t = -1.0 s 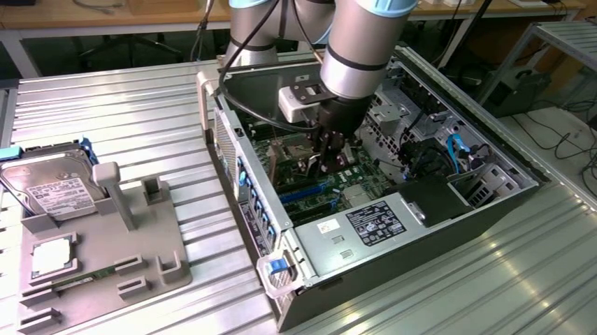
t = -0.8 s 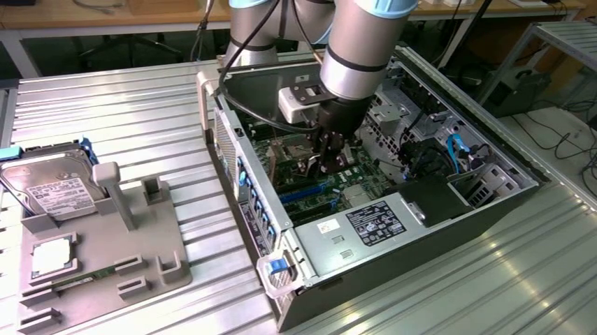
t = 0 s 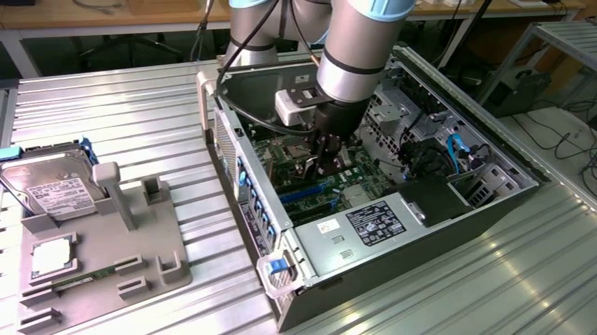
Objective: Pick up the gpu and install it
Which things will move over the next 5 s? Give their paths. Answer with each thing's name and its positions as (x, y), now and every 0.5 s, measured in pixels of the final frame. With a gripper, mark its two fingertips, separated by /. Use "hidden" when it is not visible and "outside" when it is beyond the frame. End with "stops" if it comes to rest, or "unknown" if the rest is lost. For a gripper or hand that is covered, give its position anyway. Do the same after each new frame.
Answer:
graphics card: (312, 165) (311, 166) (311, 168) (311, 170) (310, 172) (309, 175) (309, 178) stops
gripper: (313, 168)/(318, 176) (315, 171)/(319, 179) (314, 173)/(318, 181) (312, 173)/(317, 182) (312, 174)/(317, 182) (313, 176)/(317, 185) (309, 179)/(314, 187) (306, 180)/(310, 189) stops

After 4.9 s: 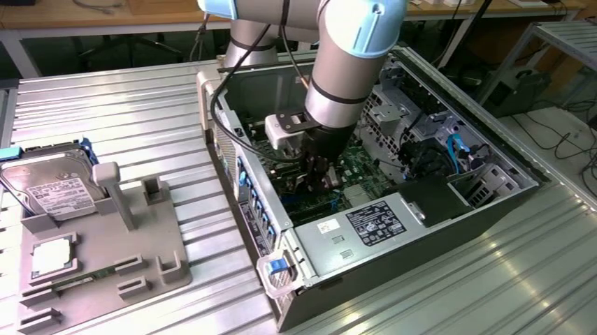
gripper: (304, 184)/(308, 192) (303, 187)/(307, 195) (303, 187)/(307, 195) (303, 186)/(308, 196) (304, 182)/(310, 193) (307, 176)/(313, 188) (311, 167)/(317, 179) (312, 164)/(318, 176) (313, 164)/(319, 174) (316, 169)/(316, 169) (316, 169)/(316, 169)

